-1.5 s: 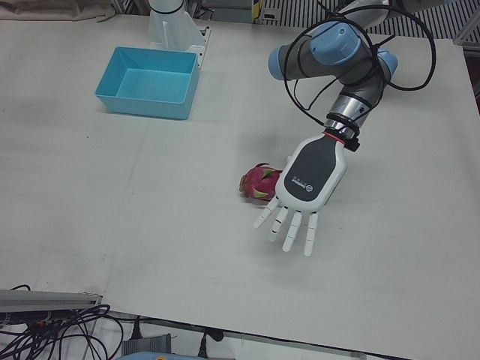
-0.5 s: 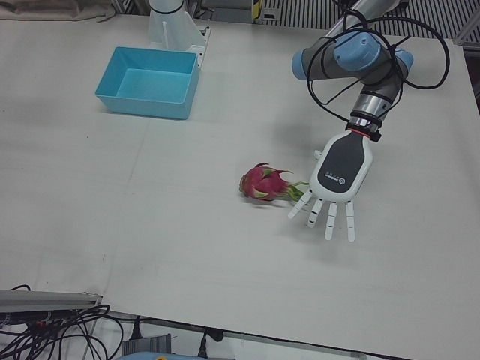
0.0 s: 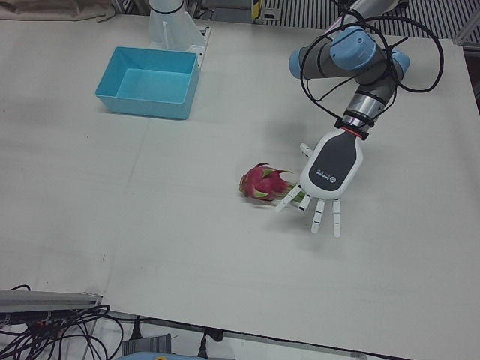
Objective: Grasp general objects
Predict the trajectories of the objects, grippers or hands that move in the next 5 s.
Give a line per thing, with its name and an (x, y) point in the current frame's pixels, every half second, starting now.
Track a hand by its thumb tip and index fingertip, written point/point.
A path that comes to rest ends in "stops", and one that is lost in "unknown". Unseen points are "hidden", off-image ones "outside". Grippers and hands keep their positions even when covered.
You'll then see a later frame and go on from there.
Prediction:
pink dragon fruit: (269, 184) (269, 184) (269, 184) (269, 184) (269, 184) (269, 184) (271, 176) (273, 171) (270, 173) stops
white five-fingered robot hand: (302, 146)/(277, 210) (294, 148)/(270, 211) (286, 149)/(263, 212) (284, 151)/(262, 212) (280, 147)/(257, 208) (275, 142)/(251, 202) (266, 139)/(239, 199) (260, 137)/(230, 196) (264, 138)/(233, 196) (266, 139)/(239, 196) (266, 142)/(246, 197)

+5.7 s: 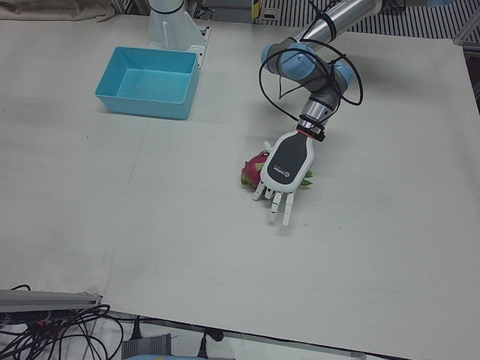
pink dragon fruit: (269, 171) (268, 170) (265, 167) (256, 159) (247, 151) (236, 139) (221, 110) (206, 81) (194, 62) (180, 56) (146, 41)
white five-fingered robot hand: (266, 145)/(255, 199) (265, 143)/(260, 192) (262, 140)/(262, 186) (255, 131)/(254, 178) (247, 122)/(246, 170) (238, 109)/(237, 158) (227, 79)/(220, 129) (215, 49)/(204, 100) (206, 31)/(191, 81) (194, 26)/(176, 74) (162, 13)/(137, 54)

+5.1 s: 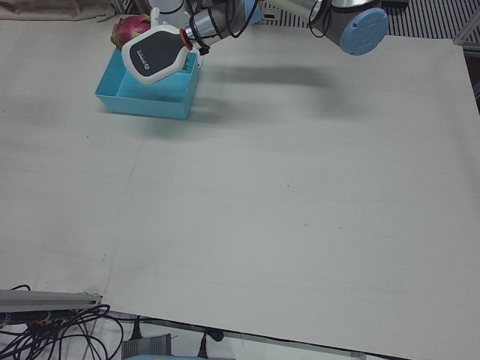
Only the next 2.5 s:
pink dragon fruit: (139, 38) (147, 53) (155, 68) (159, 81) (151, 83) (145, 85)
white five-fingered robot hand: (155, 10)/(129, 49) (158, 9)/(117, 52) (160, 9)/(105, 54) (168, 13)/(102, 63) (199, 38)/(134, 95) (223, 58)/(160, 121)

